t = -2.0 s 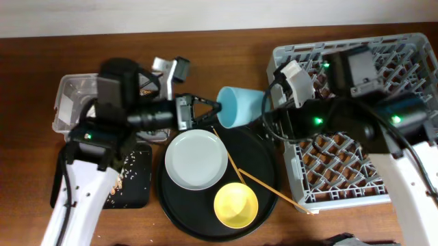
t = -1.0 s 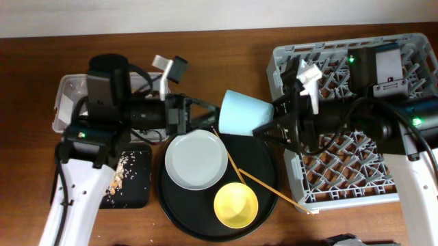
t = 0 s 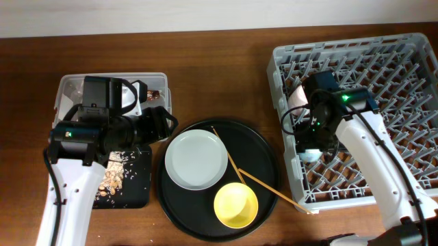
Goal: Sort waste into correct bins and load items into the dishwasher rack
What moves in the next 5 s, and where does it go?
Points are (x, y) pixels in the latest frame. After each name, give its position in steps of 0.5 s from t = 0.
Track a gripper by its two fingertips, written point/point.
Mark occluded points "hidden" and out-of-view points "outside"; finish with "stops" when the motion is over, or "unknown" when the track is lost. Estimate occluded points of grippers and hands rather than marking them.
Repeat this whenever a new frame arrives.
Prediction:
yellow bowl: (235, 205) (235, 205) (235, 205) (226, 198) (211, 187) (334, 56) (336, 79) (336, 79) (336, 79) (336, 79) hidden
wooden chopstick: (275, 191) (275, 191) (275, 191) (274, 196) (271, 204) (271, 204) (271, 204) (271, 204) (271, 204) (263, 172) hidden
robot's left gripper: (156, 131)/(176, 123) (94, 140)/(128, 120) stops
robot's right gripper: (303, 146)/(331, 145) (206, 215)/(224, 198) (213, 222)/(221, 213) (219, 223)/(224, 218) (197, 194)/(197, 194) (333, 63)/(333, 63) (377, 75)/(395, 96) (267, 193)/(279, 187) (257, 194)/(264, 189) (281, 117)/(282, 117) (281, 117)/(301, 115)

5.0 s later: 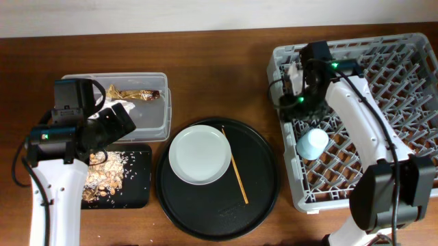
pale grey plate: (200, 154) (200, 155) (199, 155) (199, 155) (200, 155) (202, 156) (334, 100) (344, 113) (335, 120) stops
robot's right gripper: (281, 117)/(301, 115) (234, 175)/(238, 174) (245, 171)/(245, 171) (304, 114)/(306, 114) (193, 165)/(205, 156) (184, 180)/(184, 180) (317, 109)/(317, 109) (333, 107)/(337, 108) (338, 58)/(372, 66) (413, 190)/outside (297, 150)/(332, 141)

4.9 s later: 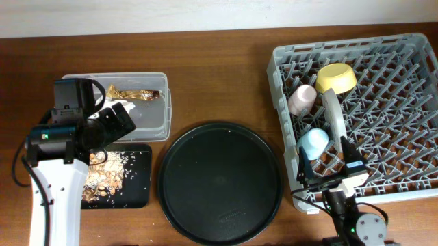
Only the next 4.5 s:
robot's left gripper: (91, 141)/(126, 121) (91, 141)/(126, 121) (95, 148)/(131, 137) (113, 158)/(149, 155) stops
robot's right gripper: (302, 146)/(340, 137) (294, 154)/(329, 146) stops

